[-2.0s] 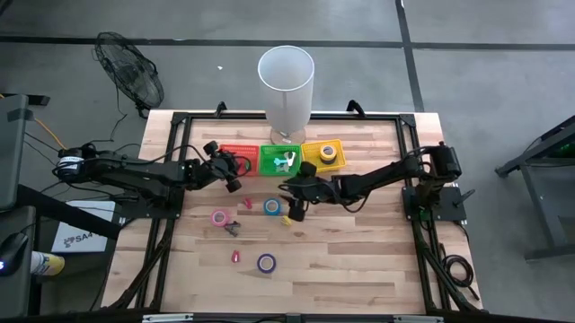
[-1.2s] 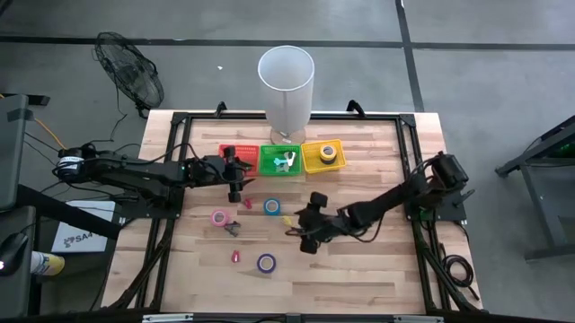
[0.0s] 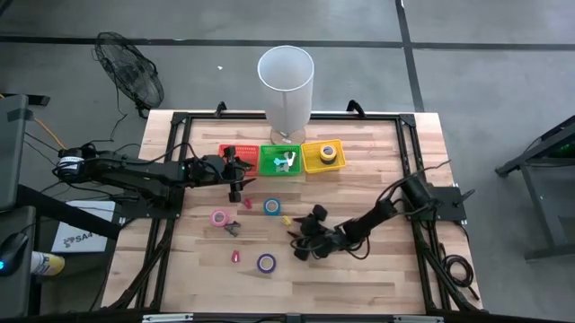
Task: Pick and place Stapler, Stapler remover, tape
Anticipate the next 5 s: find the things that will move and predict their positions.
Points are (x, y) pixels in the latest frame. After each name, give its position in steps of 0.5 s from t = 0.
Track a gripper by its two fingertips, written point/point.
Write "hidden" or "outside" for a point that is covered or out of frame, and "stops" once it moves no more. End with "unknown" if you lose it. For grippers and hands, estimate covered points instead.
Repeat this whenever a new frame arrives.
small yellow stapler: (287, 220) (287, 220) (287, 219) (284, 210) (279, 201) (269, 192) (263, 188) (263, 188) (263, 186) (257, 176) (248, 163)
robot's left gripper: (254, 166)/(256, 177) (254, 165)/(256, 177) (254, 165)/(256, 177) (256, 169)/(256, 181) (263, 183)/(260, 196) (265, 182)/(262, 195) (265, 180)/(262, 193) (264, 183)/(263, 191) (264, 185)/(263, 189) (260, 174)/(260, 178) (242, 160)/(243, 163)
robot's right gripper: (288, 229)/(294, 218) (287, 225)/(293, 214) (289, 220)/(292, 215) (286, 219)/(287, 217) (281, 201)/(282, 199) (269, 193)/(270, 190) (263, 190)/(264, 187) (264, 190)/(265, 188) (264, 190)/(265, 187) (274, 182)/(281, 172) (275, 186)/(282, 176)

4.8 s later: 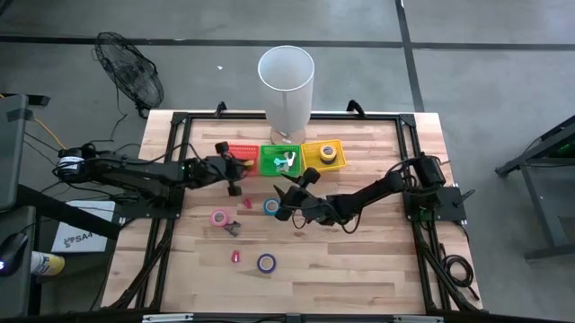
robot's left gripper: (247, 161)/(248, 164) (238, 160)/(239, 163) (232, 158)/(234, 161) (231, 156)/(235, 164) (246, 165)/(248, 175) (247, 164)/(249, 174) (249, 163)/(251, 173) (250, 162)/(252, 173) (249, 158)/(251, 169) (250, 161)/(251, 172) (252, 169)/(251, 181)
robot's right gripper: (275, 185)/(282, 175) (274, 186)/(281, 176) (274, 188)/(281, 178) (270, 195)/(276, 184) (272, 198)/(278, 187) (275, 218)/(275, 207) (273, 218)/(272, 207) (273, 217)/(272, 206) (277, 219)/(275, 210) (282, 219)/(281, 214) (287, 210)/(287, 209)

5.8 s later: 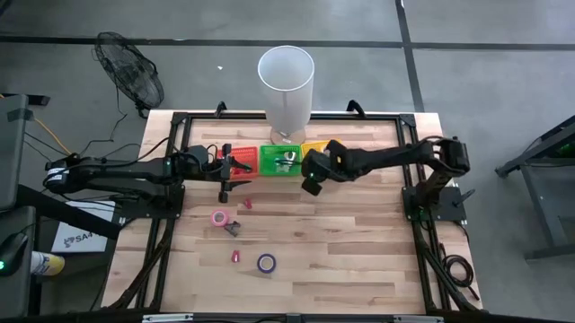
robot's left gripper: (252, 169)/(251, 180) (252, 169)/(251, 180) (252, 169)/(251, 181) (251, 170)/(251, 181) (252, 174)/(250, 185) (248, 206)/(242, 215) (250, 230)/(243, 238) (257, 252)/(247, 256) (259, 264)/(249, 266) (270, 262)/(260, 263) (271, 260)/(262, 261)
robot's right gripper: (314, 167)/(315, 166) (311, 162)/(312, 161) (312, 164)/(313, 163) (315, 162)/(318, 159) (314, 159)/(320, 153) (317, 161)/(323, 153) (315, 172)/(320, 163) (315, 178)/(320, 169) stops

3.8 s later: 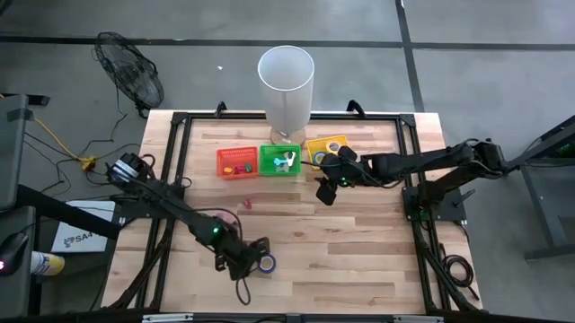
purple tape roll: (266, 263) (268, 262) (270, 262) (272, 261) (276, 247) (282, 228) (274, 215) (258, 206) (257, 202) (256, 197) (260, 193)
robot's left gripper: (260, 261)/(250, 264) (266, 263)/(257, 264) (270, 262)/(260, 263) (268, 261)/(263, 262) (270, 247)/(268, 248) (280, 230)/(279, 231) (277, 216)/(276, 217) (259, 212)/(258, 214) (256, 208)/(255, 210) stops
robot's right gripper: (316, 179)/(321, 170) (316, 179)/(321, 170) (316, 180)/(321, 171) (316, 181)/(321, 173) (316, 189)/(320, 180) (306, 207)/(309, 196) (300, 212)/(304, 202) (284, 210)/(288, 199) (269, 199)/(272, 188) (262, 197)/(265, 185) (250, 193)/(253, 183)

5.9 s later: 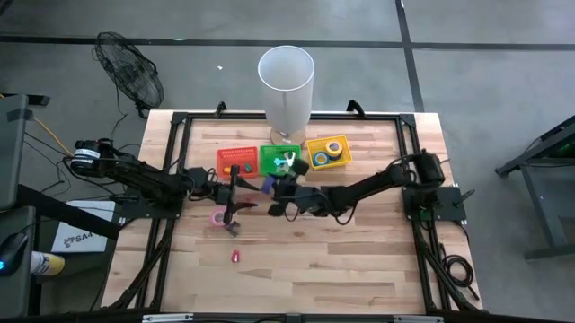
purple tape roll: (268, 184) hidden hidden hidden hidden hidden hidden hidden (325, 153) stops
robot's left gripper: (261, 191)/(259, 205) (261, 188)/(259, 203) (261, 188)/(259, 203) (261, 188)/(259, 203) (261, 188)/(259, 203) (261, 188)/(259, 203) (257, 191)/(254, 205) (234, 204)/(228, 217) (223, 214)/(216, 226) (221, 217)/(214, 229) (219, 222)/(218, 225)
robot's right gripper: (266, 177)/(267, 175) (304, 157)/(306, 156) (322, 151)/(323, 150) (323, 157)/(324, 156) (328, 149)/(332, 146) (329, 150)/(335, 146) (326, 165)/(330, 159) (326, 178)/(330, 172) (322, 182)/(327, 176) stops

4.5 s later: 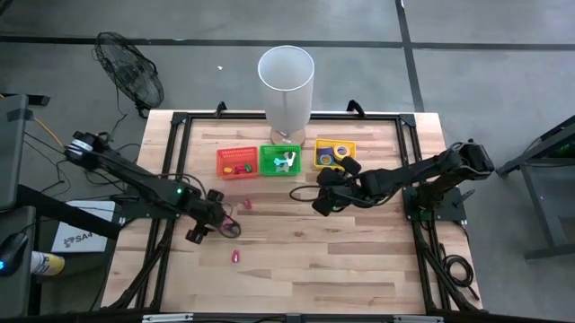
pink tape roll: (223, 221) (224, 218) (232, 209) (260, 208) (260, 217) (254, 218) (252, 218) (252, 218) (253, 217) (256, 205) (279, 179)
robot's left gripper: (221, 217)/(214, 229) (219, 222)/(218, 225) (234, 210)/(233, 212) (261, 214)/(261, 216) (264, 224)/(263, 226) (255, 225)/(254, 227) (255, 225)/(255, 227) (256, 225)/(255, 227) (256, 225)/(255, 227) (264, 208)/(260, 222) (264, 181)/(264, 195)
robot's right gripper: (320, 183)/(324, 177) (320, 184)/(324, 177) (317, 185)/(321, 179) (298, 188)/(301, 181) (279, 200)/(282, 192) (271, 213)/(272, 204) (260, 217)/(262, 209) (257, 217)/(258, 208) (257, 212)/(257, 210) (260, 203)/(260, 201) (282, 177)/(283, 176)

